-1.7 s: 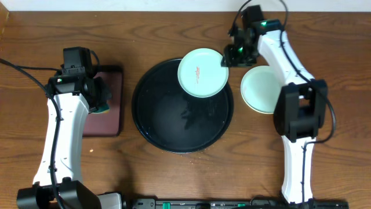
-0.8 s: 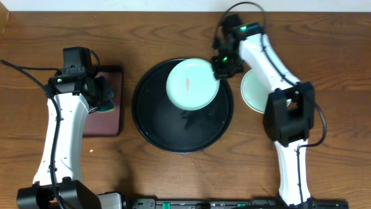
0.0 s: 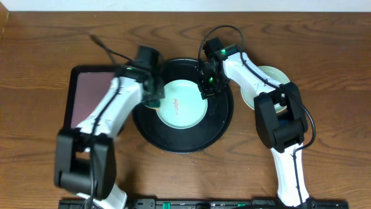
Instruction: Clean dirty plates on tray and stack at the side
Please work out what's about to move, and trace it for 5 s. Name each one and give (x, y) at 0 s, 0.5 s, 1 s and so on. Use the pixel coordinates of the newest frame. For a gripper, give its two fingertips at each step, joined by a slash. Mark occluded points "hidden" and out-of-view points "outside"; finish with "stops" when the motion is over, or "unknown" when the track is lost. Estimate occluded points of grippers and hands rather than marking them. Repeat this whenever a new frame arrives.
pale green plate: (181, 104) (181, 104) (181, 104) (180, 104) (179, 105) (179, 105) (179, 105) (180, 104) (184, 93) (186, 80) (187, 77)
green and yellow sponge: (152, 98) (159, 99) (167, 101) (171, 103) (169, 106) (176, 100) (150, 94) (119, 92) (102, 95) stops
robot's left gripper: (153, 94)/(154, 94) (168, 101)/(170, 101) (187, 107)/(188, 107) (164, 102)/(165, 102) (169, 109)/(171, 110) (178, 96)/(180, 96) (155, 96)/(156, 96) (109, 89)/(111, 88) (96, 93)/(98, 92) stops
robot's right gripper: (204, 98)/(204, 98) (204, 98)/(204, 98) (204, 98)/(204, 98) (203, 98)/(203, 98) (202, 98)/(202, 98) (202, 98)/(202, 98) (202, 98)/(202, 98) (202, 98)/(202, 98) (211, 76)/(211, 76) (201, 72)/(201, 72) (204, 62)/(204, 62)

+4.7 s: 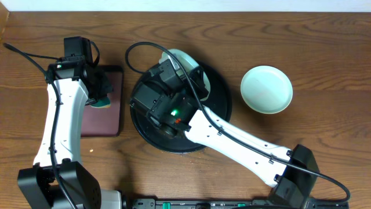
pale green plate: (185, 76) (188, 77) (191, 78) (223, 73) (270, 75) (269, 89) stops
green and yellow sponge: (101, 96) (101, 96) (101, 96) (101, 96) (101, 96) (101, 95) (103, 97) (108, 102) stops
robot's left gripper: (97, 93)/(99, 92) (97, 93)/(99, 92) (97, 93)/(99, 92) (97, 93)/(99, 92) (98, 94)/(99, 93) (97, 92)/(99, 91) (99, 90)/(100, 90) (102, 100)/(112, 98) (78, 79)/(101, 74) stops
robot's right gripper: (201, 68)/(201, 68) (204, 62)/(204, 62) (207, 72)/(207, 72) (251, 66)/(251, 66) (305, 80)/(305, 80) (287, 94)/(294, 96) (264, 66)/(284, 69) (253, 69)/(273, 71) (257, 58)/(284, 59) (275, 52)/(310, 50) (297, 66)/(341, 62)

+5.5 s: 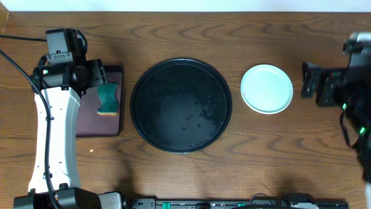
robot's left gripper: (75, 78)/(99, 73) (75, 78)/(99, 73) (75, 78)/(99, 73) (75, 78)/(99, 73) (75, 78)/(99, 73) (72, 69)/(98, 64) (86, 100)/(112, 97) (98, 119)/(121, 116) (100, 120)/(124, 118) stops
robot's right gripper: (303, 64)/(348, 62) (278, 103)/(315, 98) (267, 118)/(298, 114) (265, 121)/(296, 116) stops

